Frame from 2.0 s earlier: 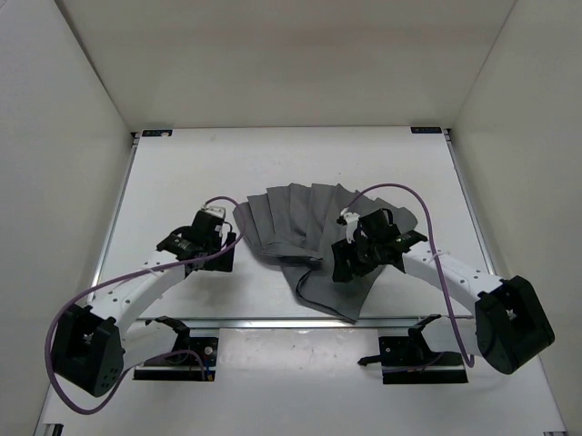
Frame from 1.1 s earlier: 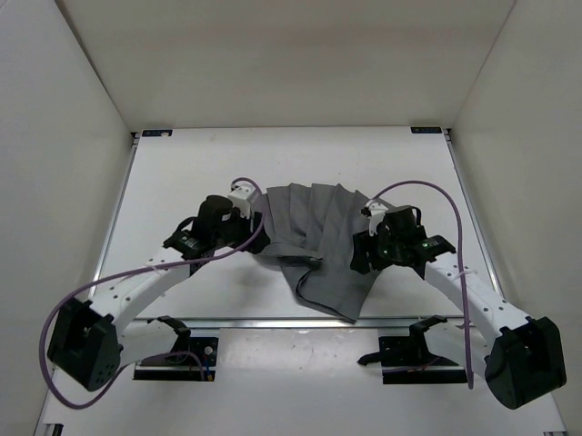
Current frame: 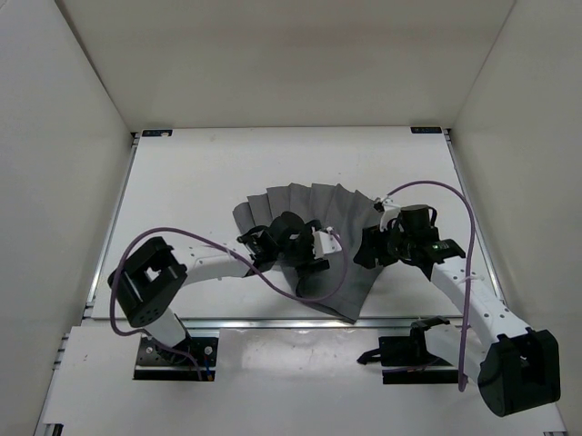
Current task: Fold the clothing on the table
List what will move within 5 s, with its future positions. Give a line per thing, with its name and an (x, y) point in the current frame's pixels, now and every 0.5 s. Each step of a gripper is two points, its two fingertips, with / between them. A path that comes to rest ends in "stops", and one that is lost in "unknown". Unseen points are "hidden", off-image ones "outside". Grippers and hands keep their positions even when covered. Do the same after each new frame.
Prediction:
grey pleated skirt: (326, 242) (327, 235) (314, 227) (310, 224) (306, 223) (304, 220) (295, 212) (283, 210) (276, 202) (301, 163) (300, 217)
left gripper: (315, 272)/(326, 263) (284, 230)/(290, 225) (261, 210)/(264, 205) (251, 206)/(255, 201) (244, 200)/(247, 195) (243, 199)/(246, 194) (238, 197)/(241, 191) (225, 173)/(229, 167) (213, 133)/(217, 127) (231, 149)/(234, 143) (238, 222)/(241, 217)
right gripper: (356, 263)/(365, 230) (344, 277)/(346, 245) (342, 293)/(326, 266) (325, 307)/(302, 287) (311, 311)/(294, 296) (298, 297)/(294, 292) (318, 246)/(315, 241) (340, 199)/(337, 194) (352, 153)/(350, 149) (355, 142)/(353, 137) (352, 232)/(350, 227)

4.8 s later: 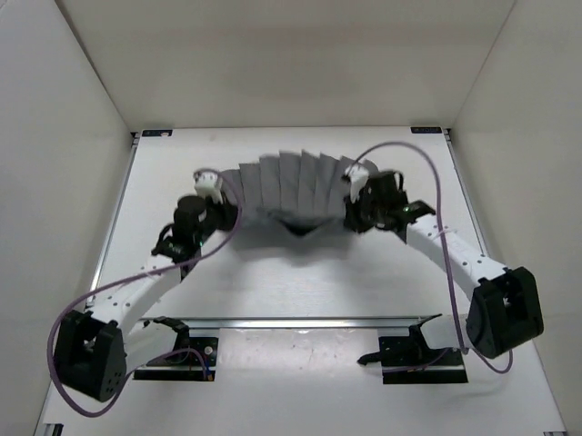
grey pleated skirt: (295, 195) (309, 251) (311, 250) (311, 241) (311, 241) (309, 242) (299, 243) (278, 241) (268, 243) stops
left gripper: (236, 218)/(239, 213) (242, 229)/(245, 224) (246, 211)/(241, 192) (236, 205)/(222, 179) (238, 252)/(231, 226) (240, 264)/(241, 256) (238, 268)/(241, 264) (237, 270)/(239, 265) (234, 270)/(237, 265) (231, 270)/(234, 266) (232, 256)/(214, 232)
right gripper: (346, 226)/(346, 221) (360, 242)/(358, 237) (363, 218)/(365, 196) (368, 215)/(378, 180) (369, 253)/(384, 219) (367, 265)/(382, 232) (352, 255)/(356, 240) (292, 249)/(290, 244) (250, 256)/(247, 252) (240, 266)/(237, 262) (241, 267)/(242, 235)

